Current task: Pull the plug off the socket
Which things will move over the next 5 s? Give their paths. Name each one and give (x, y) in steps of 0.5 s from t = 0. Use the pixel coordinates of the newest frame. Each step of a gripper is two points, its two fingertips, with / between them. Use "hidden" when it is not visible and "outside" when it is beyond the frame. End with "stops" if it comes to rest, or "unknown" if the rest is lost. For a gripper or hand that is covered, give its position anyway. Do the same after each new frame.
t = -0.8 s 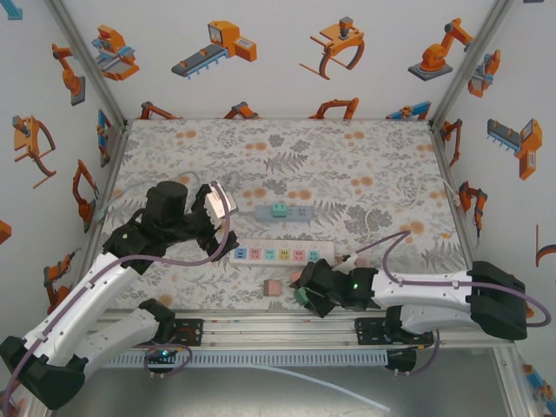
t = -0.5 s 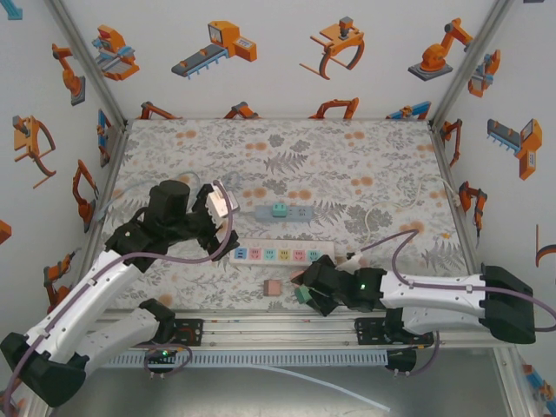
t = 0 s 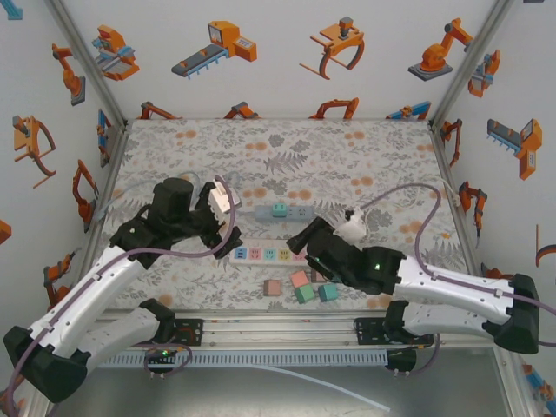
teal cube plug: (280, 210) (280, 210) (280, 210) (280, 210) (280, 210) (279, 211) (278, 211) (278, 211) (276, 205) (274, 197) (281, 186)
robot's left gripper: (232, 204)/(248, 234) (235, 193)/(257, 215) (224, 183)/(250, 181) (235, 192)/(252, 187) (245, 199)/(260, 195) (247, 201)/(261, 200) (248, 200)/(262, 200) (249, 197)/(263, 198) (257, 201)/(271, 202) stops
robot's right gripper: (302, 230)/(321, 246) (282, 200)/(314, 186) (281, 202)/(293, 175) (273, 205)/(275, 190) (269, 210)/(269, 202) (268, 212)/(268, 204) (267, 212)/(267, 204) (267, 212)/(267, 204) (267, 212)/(267, 204) (264, 200)/(264, 190) (267, 188)/(270, 180)

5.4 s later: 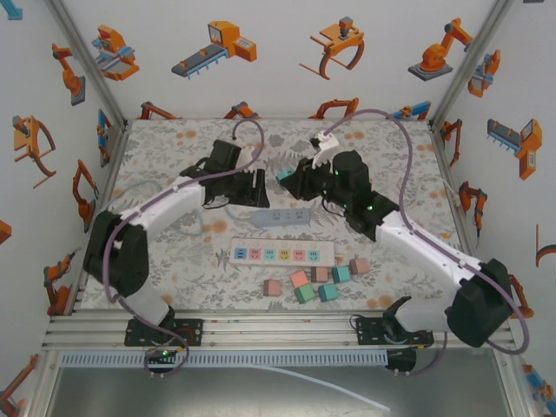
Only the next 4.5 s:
teal cube plug: (287, 178) (280, 242) (278, 291) (277, 299) (275, 297) (274, 294) (279, 295) (284, 296) stops
robot's left gripper: (256, 190)/(270, 192) (237, 202)/(251, 221) (241, 253)/(240, 289) (244, 268)/(235, 305) (244, 267)/(236, 304) (244, 267)/(237, 303) (245, 266)/(238, 302) (248, 241)/(253, 272) (184, 198)/(216, 207) (157, 209)/(188, 210)
robot's right gripper: (285, 166)/(292, 164) (285, 220)/(292, 223) (282, 276)/(288, 280) (285, 286)/(290, 293) (283, 282)/(287, 289) (282, 280)/(286, 287) (289, 277)/(297, 291) (320, 227)/(335, 240) (382, 195)/(411, 209) (385, 196)/(413, 204)

